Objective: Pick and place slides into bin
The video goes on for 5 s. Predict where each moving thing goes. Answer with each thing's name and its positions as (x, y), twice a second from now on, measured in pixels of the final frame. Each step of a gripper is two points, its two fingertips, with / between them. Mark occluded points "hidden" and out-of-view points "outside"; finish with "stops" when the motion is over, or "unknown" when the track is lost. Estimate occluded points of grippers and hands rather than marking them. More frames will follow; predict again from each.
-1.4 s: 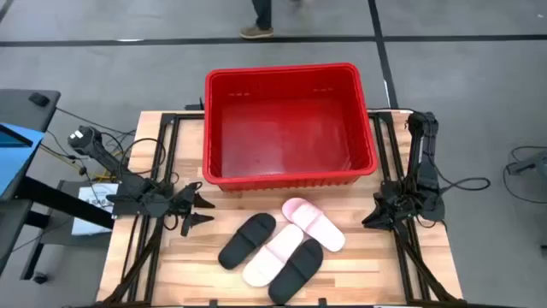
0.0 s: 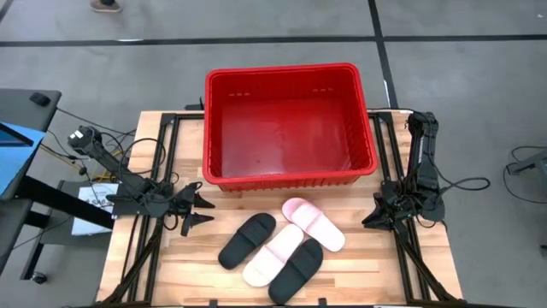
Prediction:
robot's left gripper: (215, 208)/(214, 218) (215, 208)/(214, 218) (215, 208)/(214, 218) (215, 208)/(214, 218) (215, 210)/(214, 220) (205, 236)/(200, 243) (199, 255)/(190, 266) (212, 257)/(203, 268) (225, 255)/(217, 263) (227, 259)/(218, 267) (230, 258)/(222, 267)

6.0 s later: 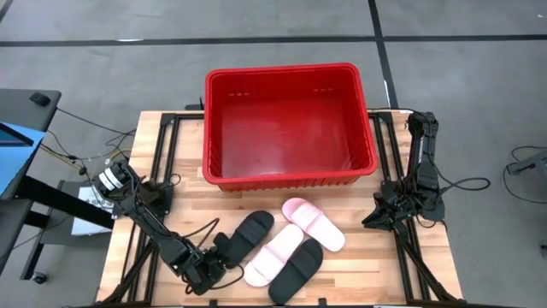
black slide sandal: (246, 239) (242, 242) (242, 246) (246, 230) (248, 193) (246, 145) (241, 127) (237, 113) (240, 120) (239, 127) (239, 129)
robot's left gripper: (228, 259)/(227, 260) (223, 268)/(222, 268) (224, 275)/(224, 275) (231, 286)/(231, 287) (240, 230)/(240, 230) (250, 163)/(250, 163) (232, 137)/(232, 137) (244, 133)/(244, 133) (245, 135)/(245, 135) (239, 143)/(239, 143) (241, 141)/(241, 141)

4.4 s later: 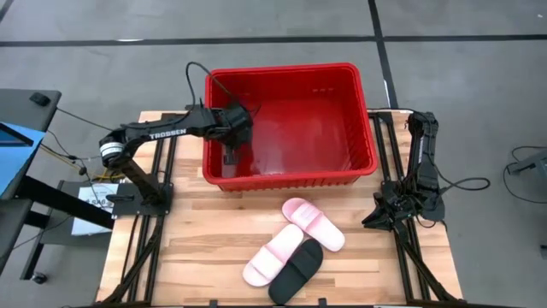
robot's left gripper: (239, 141)/(239, 141) (241, 142)/(241, 142) (242, 143)/(242, 145) (240, 138)/(241, 145) (240, 137)/(241, 147) (238, 138)/(239, 148) (245, 145)/(243, 157) (238, 178)/(233, 192) (240, 206)/(230, 217) (243, 232)/(232, 240) (259, 253)/(249, 263)

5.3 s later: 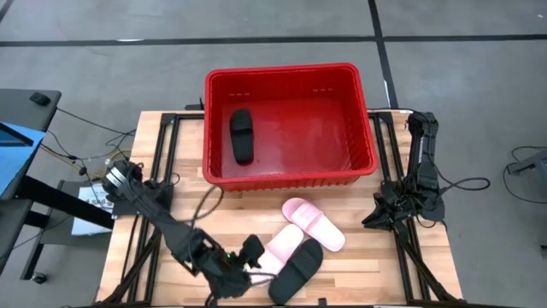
black slide sandal: (296, 271) (296, 271) (296, 271) (296, 271) (296, 271) (297, 270) (292, 268) (290, 267) (297, 265) (303, 254) (288, 202)
pink slide sandal: (273, 255) (273, 255) (273, 255) (273, 255) (273, 255) (273, 255) (268, 254) (264, 252) stops
robot's left gripper: (261, 268)/(252, 278) (272, 288)/(263, 296) (275, 291)/(266, 299) (276, 290)/(268, 297) (278, 289)/(270, 296) (279, 288)/(271, 295) (272, 291)/(271, 291) (268, 287)/(267, 288) (276, 293)/(275, 293) (281, 286)/(281, 286) (277, 238)/(276, 238)

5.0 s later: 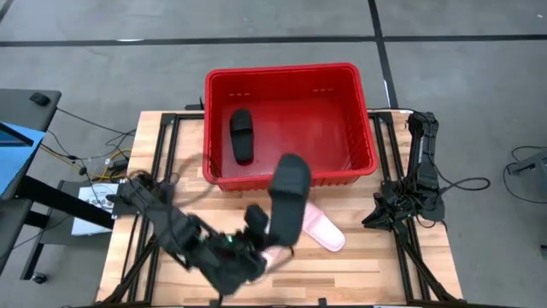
black slide sandal: (288, 202) (275, 136) (276, 105) (270, 120) (271, 123) (267, 128) (265, 131) stops
robot's left gripper: (277, 238)/(276, 238) (272, 168)/(272, 169) (277, 121)/(277, 121) (270, 143)/(269, 143) (270, 137)/(270, 137) (268, 143)/(268, 143) (267, 145)/(267, 145) (267, 143)/(267, 143) (267, 142)/(267, 145) stops

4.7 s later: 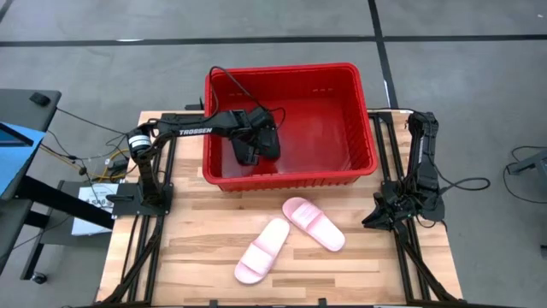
robot's left gripper: (268, 141)/(266, 148) (268, 128)/(267, 135) (255, 129)/(252, 137) (230, 181)/(223, 190) (222, 207)/(217, 216) (206, 184)/(203, 193) (208, 181)/(205, 190) (209, 182)/(206, 191) (208, 186)/(205, 195) (207, 190)/(203, 199) (207, 190)/(203, 199)
robot's right gripper: (363, 227)/(361, 224) (363, 227)/(361, 224) (362, 226)/(361, 224) (363, 227)/(361, 224) (363, 227)/(361, 224) (362, 227)/(361, 224) (360, 217)/(358, 215) (355, 215)/(353, 213) (345, 222)/(344, 219) (331, 223)/(332, 220) (325, 222)/(327, 214)

